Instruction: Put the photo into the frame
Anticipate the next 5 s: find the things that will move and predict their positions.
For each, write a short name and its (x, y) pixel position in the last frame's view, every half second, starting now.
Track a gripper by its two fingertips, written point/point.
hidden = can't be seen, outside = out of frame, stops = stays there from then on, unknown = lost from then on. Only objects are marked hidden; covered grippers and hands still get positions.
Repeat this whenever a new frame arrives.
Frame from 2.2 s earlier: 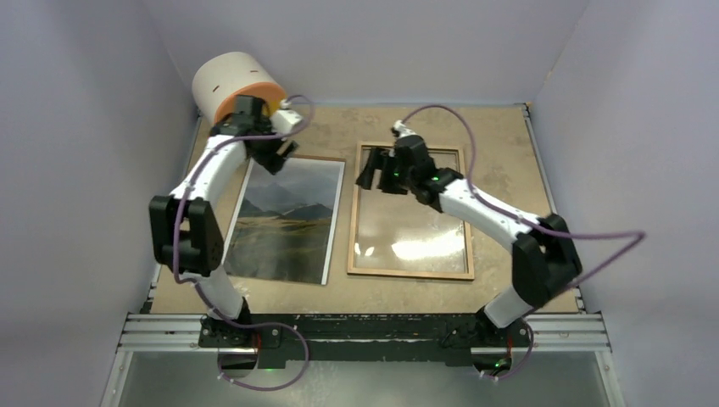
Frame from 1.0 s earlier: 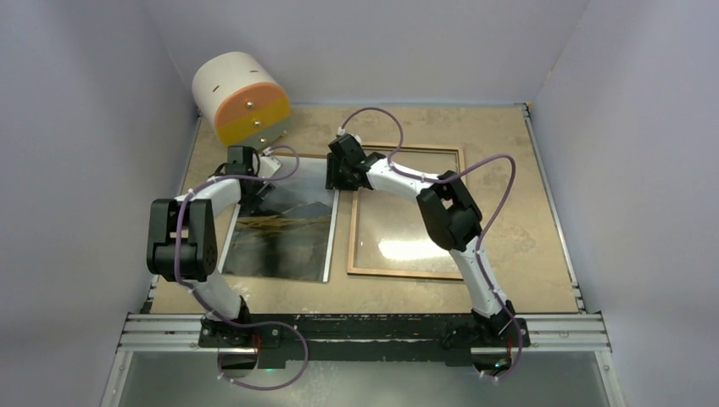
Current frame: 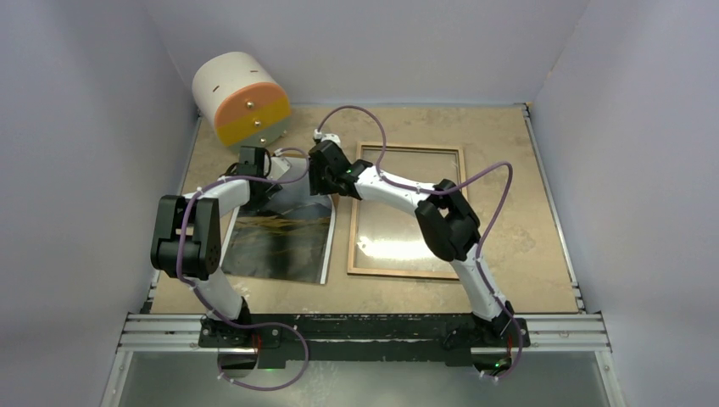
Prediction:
landscape photo: (284, 218) (285, 218) (285, 218) (285, 218) (285, 218) (285, 218) (285, 218) (285, 218) (281, 216) (280, 215) (294, 199)
robot's left gripper: (238, 185)/(255, 203) (239, 186)/(256, 203) (241, 186)/(258, 204) (241, 186)/(258, 204) (241, 187)/(258, 204) (239, 185)/(258, 203) (224, 182)/(244, 199) (216, 189)/(235, 205) stops
robot's right gripper: (311, 189)/(324, 187) (326, 182)/(329, 182) (337, 185)/(340, 184) (339, 183)/(340, 183) (339, 182)/(339, 182) (338, 172)/(338, 172) (338, 172)/(350, 173) (333, 175)/(343, 176) (332, 175)/(340, 176) (325, 172)/(333, 171) (328, 172)/(331, 172)

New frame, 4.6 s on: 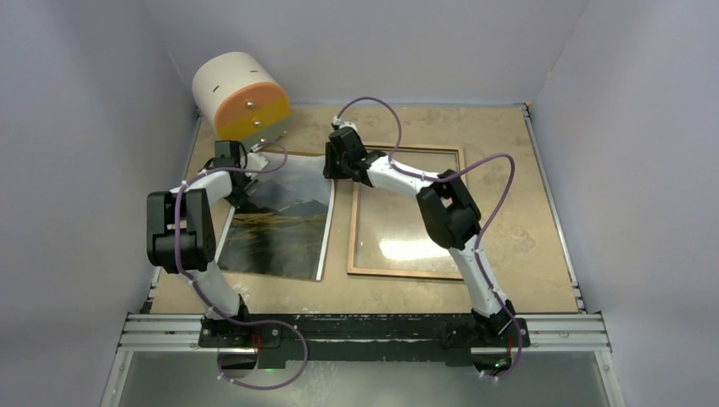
landscape photo: (280, 215) (300, 193) (319, 171) (447, 70) (473, 121) (431, 204) (416, 210) stops
robot's left gripper: (215, 185)/(233, 202) (215, 185)/(234, 202) (189, 164)/(216, 178) (197, 168)/(226, 183) (201, 173)/(230, 188) stops
robot's right gripper: (325, 172)/(332, 172) (329, 174)/(329, 174) (342, 135)/(342, 135) (484, 60)/(484, 60) (393, 123)/(393, 123) (377, 151)/(377, 151) (385, 150)/(385, 150) (389, 146)/(389, 146) (396, 154)/(396, 154) (404, 153)/(404, 153) (394, 158)/(397, 160)

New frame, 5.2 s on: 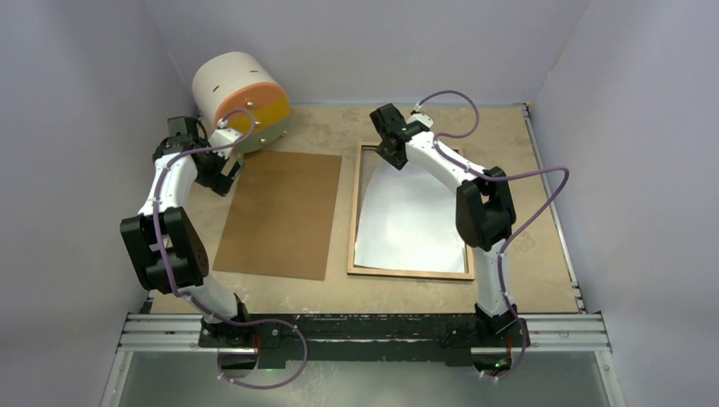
brown backing board: (281, 214) (281, 214) (281, 214) (281, 214) (279, 213) (274, 215) (269, 214) (274, 212) (292, 208) (333, 149) (316, 144)
robot's left gripper: (200, 174)/(228, 190) (200, 174)/(228, 191) (196, 175)/(225, 192) (184, 201)/(212, 218) (200, 191)/(226, 208) (204, 190)/(229, 208) (201, 186)/(226, 205) (211, 189)/(235, 208) (250, 176)/(270, 201) (263, 143)/(277, 184) (272, 172)/(276, 210)
robot's right gripper: (388, 154)/(398, 161) (373, 147)/(398, 162) (345, 150)/(372, 161) (306, 194)/(335, 198) (312, 197)/(340, 203) (309, 190)/(330, 204) (306, 191)/(315, 207) (294, 192)/(301, 201) (321, 197)/(321, 197) (365, 141)/(365, 141) (357, 133)/(357, 133)

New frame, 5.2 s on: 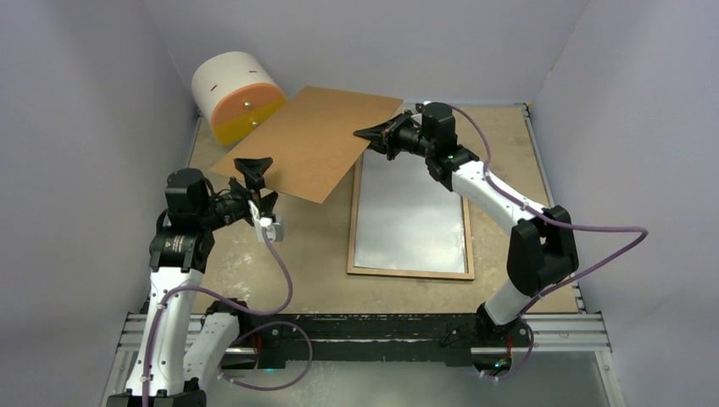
brown backing board: (308, 142) (300, 151) (290, 157) (295, 176) (303, 183) (307, 184) (319, 153) (373, 143) (432, 132) (458, 135) (447, 144)
robot's left gripper: (272, 160)/(278, 194) (277, 167)/(278, 174) (274, 168)/(274, 171) (273, 184)/(273, 187) (273, 184)/(273, 187) (274, 179)/(274, 182) (247, 80)/(275, 121) (254, 98)/(282, 130) (317, 154)/(335, 176) (347, 164)/(365, 178) (351, 169)/(361, 177)
robot's right gripper: (355, 134)/(355, 134) (349, 145)/(349, 145) (349, 156)/(360, 167) (376, 188)/(389, 161) (351, 208)/(357, 174) (336, 186)/(336, 186) (340, 163)/(340, 163) (408, 124)/(408, 124) (472, 115)/(472, 115) (491, 121)/(491, 121) (488, 126)/(488, 126)

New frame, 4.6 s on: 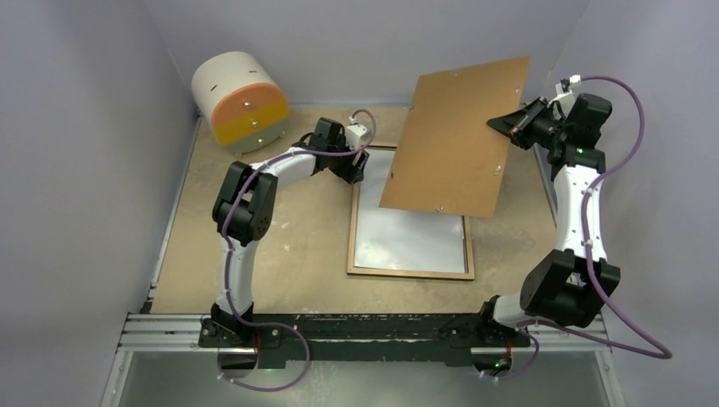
landscape photo: (410, 209) (401, 213) (390, 217) (368, 224) stops
brown backing board: (455, 138) (444, 146) (429, 159) (396, 191) (378, 204) (373, 207) (371, 210) (372, 216) (370, 218) (368, 217) (366, 213)
wooden picture frame: (410, 210) (401, 213) (390, 218) (368, 225) stops
robot's left gripper: (347, 166)/(363, 178) (353, 170)/(361, 178) (339, 170)/(344, 174) (311, 177)/(327, 185) (285, 175)/(301, 190) (282, 200)/(294, 217) (294, 202)/(304, 220) (294, 203)/(304, 220) (296, 205)/(305, 222) (297, 208)/(305, 224) (296, 212)/(303, 227)
robot's right gripper: (490, 121)/(490, 121) (487, 128)/(487, 128) (462, 139)/(462, 139) (426, 169)/(426, 169) (408, 187)/(408, 187) (409, 188)/(409, 188) (405, 193)/(405, 193) (406, 199)/(406, 199) (403, 202)/(403, 202) (401, 202)/(401, 202) (394, 193)/(394, 193)

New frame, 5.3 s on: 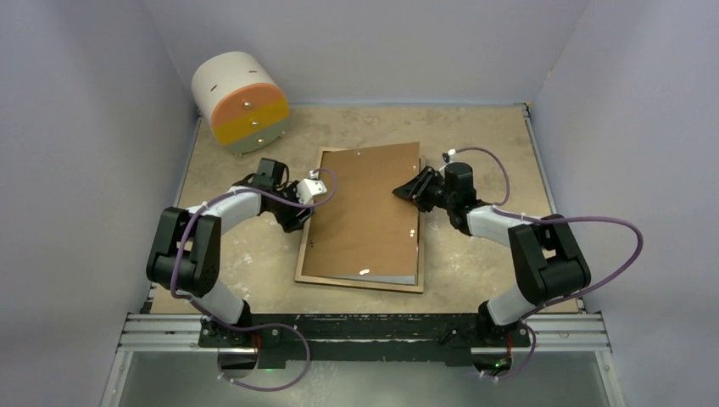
robot's left gripper: (296, 212)/(303, 227) (295, 208)/(303, 223) (290, 203)/(300, 221) (288, 200)/(299, 219) (296, 214)/(304, 224) (299, 221)/(305, 226) (302, 224)/(306, 227) (302, 224)/(305, 227) (302, 224)/(305, 227) (302, 223)/(305, 225) (302, 217)/(305, 219)
robot's right gripper: (393, 191)/(399, 196) (390, 192)/(412, 205) (391, 185)/(419, 194) (392, 177)/(418, 187) (335, 202)/(354, 204) (317, 240)/(331, 237) (305, 242)/(318, 239) stops

